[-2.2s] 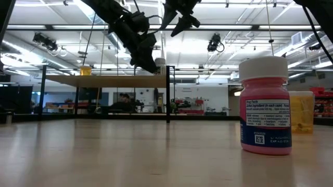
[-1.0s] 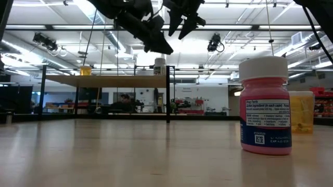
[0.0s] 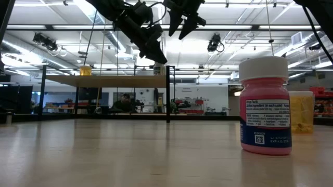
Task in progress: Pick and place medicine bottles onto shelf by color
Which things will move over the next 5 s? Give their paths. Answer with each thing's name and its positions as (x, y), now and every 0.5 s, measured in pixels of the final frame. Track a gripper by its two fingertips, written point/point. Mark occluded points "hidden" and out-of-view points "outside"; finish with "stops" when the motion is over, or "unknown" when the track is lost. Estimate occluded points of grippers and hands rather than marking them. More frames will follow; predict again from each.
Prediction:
robot's left gripper: (165, 63)/(167, 62) (162, 60)/(164, 59) (171, 39)/(174, 37) (166, 46)/(171, 47) (162, 55)/(169, 56) (159, 59)/(166, 60) (157, 59)/(163, 61) (155, 60)/(162, 61) (151, 46)/(158, 44) (124, 25)/(130, 13) (5, 9)/outside
robot's right gripper: (170, 36)/(180, 39) (171, 32)/(180, 36) (187, 20)/(196, 23) (192, 12)/(200, 15) (193, 13)/(201, 17) (192, 12)/(200, 16) (192, 12)/(200, 16) (192, 12)/(200, 16) (192, 12)/(200, 16) outside/(193, 7) outside

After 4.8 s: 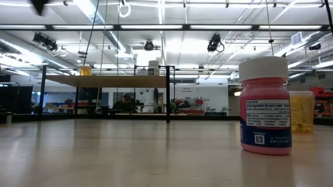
clear bottle with blue cap: hidden hidden hidden hidden hidden hidden (1, 72) (70, 40) (79, 50) (75, 54) (74, 57)
robot's left gripper: (36, 15)/(43, 1) outside outside outside outside outside outside (64, 38)/(72, 33) (73, 46)/(82, 44) (70, 48)/(79, 47) (68, 55)/(76, 54)
robot's right gripper: outside outside outside outside outside outside outside outside outside outside outside/(193, 5)

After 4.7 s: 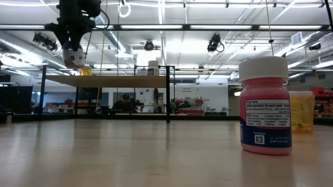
clear bottle with blue cap: (73, 55) (74, 58) (75, 62) stops
robot's left gripper: (67, 52)/(75, 51) (68, 56)/(77, 56) (69, 59)/(79, 59) (68, 59)/(81, 59) (66, 54)/(81, 53) (78, 41)/(90, 39) (102, 50)/(110, 48) (96, 56)/(101, 55) (88, 55)/(90, 55) (80, 54)/(82, 55) (79, 55)/(80, 55)

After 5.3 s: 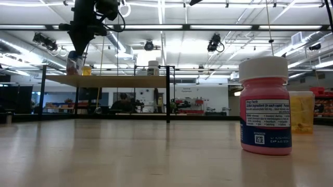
robot's left gripper: (79, 55)/(80, 55) (79, 55)/(80, 55) (78, 55)/(81, 55) (79, 55)/(82, 55) (85, 41)/(87, 38) (67, 11)/outside outside outside outside outside outside
robot's right gripper: outside/(190, 5) outside/(190, 5) outside/(190, 5) outside/(190, 5) outside/(190, 5) (192, 1)/(198, 8) outside outside outside outside outside

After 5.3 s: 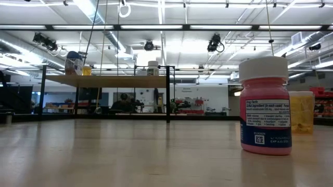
amber pill bottle: hidden hidden hidden hidden hidden (83, 32) (106, 32) (105, 51) (103, 62) (101, 66) (109, 66)
robot's left gripper: outside outside outside outside (21, 39)/(11, 19) (81, 33)/(86, 21) (102, 30)/(107, 24) (101, 48)/(107, 45) (95, 58)/(101, 58) (97, 64)/(103, 64) (108, 60)/(113, 59)
robot's right gripper: outside outside outside outside outside outside outside outside/(215, 3) (192, 17)/(202, 21) (186, 27)/(196, 30) (186, 29)/(196, 32)

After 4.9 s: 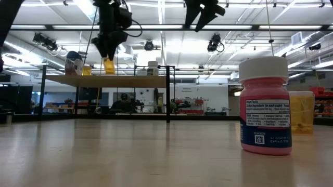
amber pill bottle: (109, 65) (111, 68) (109, 70) (106, 70) (105, 71) (105, 70) (106, 68) (108, 66) (112, 61) (117, 56) (121, 51)
robot's left gripper: (106, 61)/(112, 60) (107, 63)/(113, 63) (106, 64)/(112, 63) (98, 69)/(104, 68) (97, 67)/(102, 67) (97, 67)/(103, 66) (100, 63)/(105, 62) (100, 63)/(105, 61) (106, 62)/(112, 57) (114, 55)/(122, 46) (114, 52)/(121, 43)
robot's right gripper: (187, 29)/(196, 32) (186, 29)/(196, 33) (187, 30)/(196, 33) (187, 30)/(196, 33) (187, 31)/(196, 34) (183, 28)/(192, 32) (161, 22)/(169, 28) (129, 46)/(134, 49) (119, 42)/(127, 45) (121, 50)/(130, 53) (121, 51)/(130, 55)

